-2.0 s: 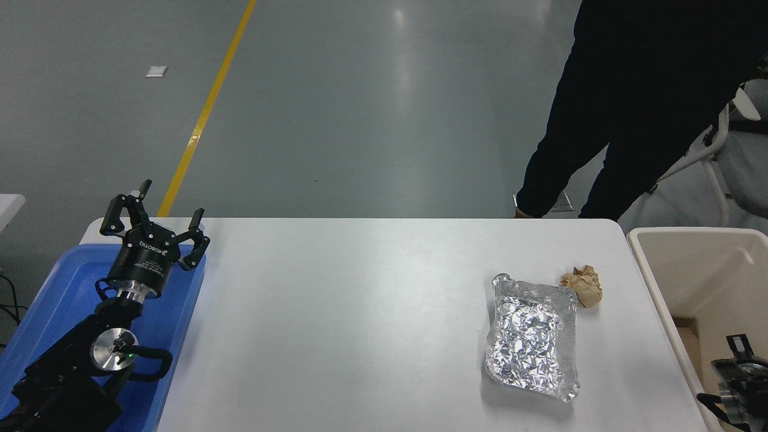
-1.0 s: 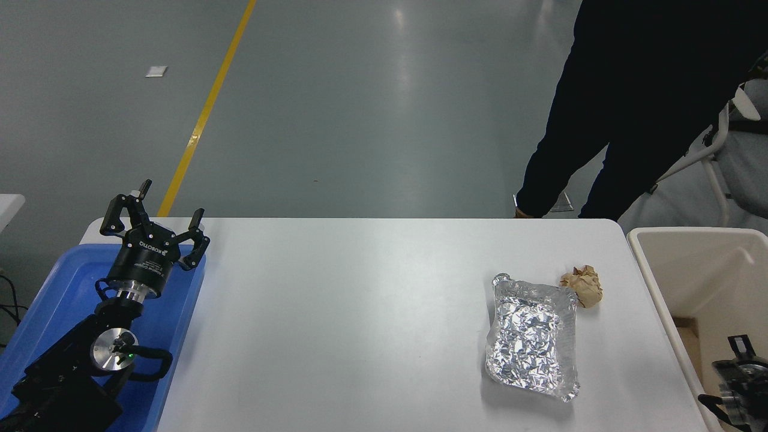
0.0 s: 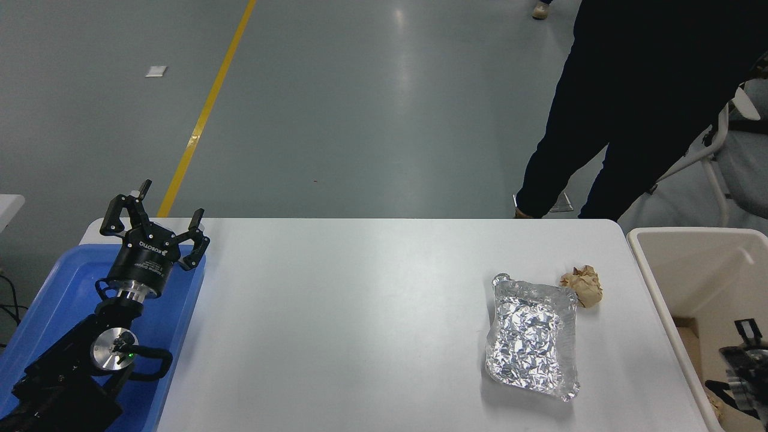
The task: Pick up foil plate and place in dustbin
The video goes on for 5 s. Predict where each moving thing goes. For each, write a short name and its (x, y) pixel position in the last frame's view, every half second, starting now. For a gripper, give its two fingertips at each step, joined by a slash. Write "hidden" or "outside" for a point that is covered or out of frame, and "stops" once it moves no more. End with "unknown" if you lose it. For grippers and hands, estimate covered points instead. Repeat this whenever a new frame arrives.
aluminium foil plate: (532, 337) (532, 337) (532, 337) (532, 337) (532, 337) (532, 337) (532, 337) (532, 337) (532, 337) (532, 337) (533, 318)
robot's right gripper: (754, 335)/outside outside (730, 121)/(767, 164) (619, 132)/(673, 165) (579, 137)/(643, 166) (581, 217)/(643, 240) (579, 296)/(634, 312) (565, 329)/(615, 347) (553, 338)/(596, 355) (566, 347)/(566, 347) (569, 325)/(569, 325)

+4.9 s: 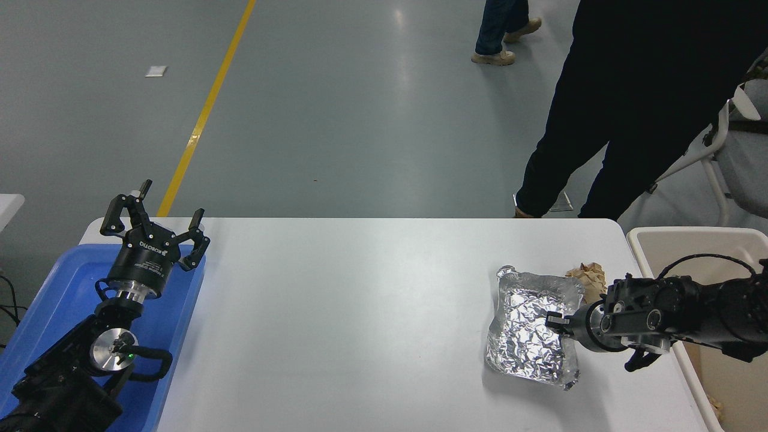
aluminium foil plate: (534, 328) (530, 290) (534, 196) (556, 146) (588, 133) (676, 140) (733, 198) (746, 276) (717, 344) (701, 378) (705, 388)
robot's right gripper: (566, 334)/(566, 334) (568, 288)/(568, 288) (572, 215)/(572, 215) (590, 158)/(590, 158) (619, 140)/(619, 140) (709, 157)/(709, 157) outside outside outside outside (734, 176)/outside

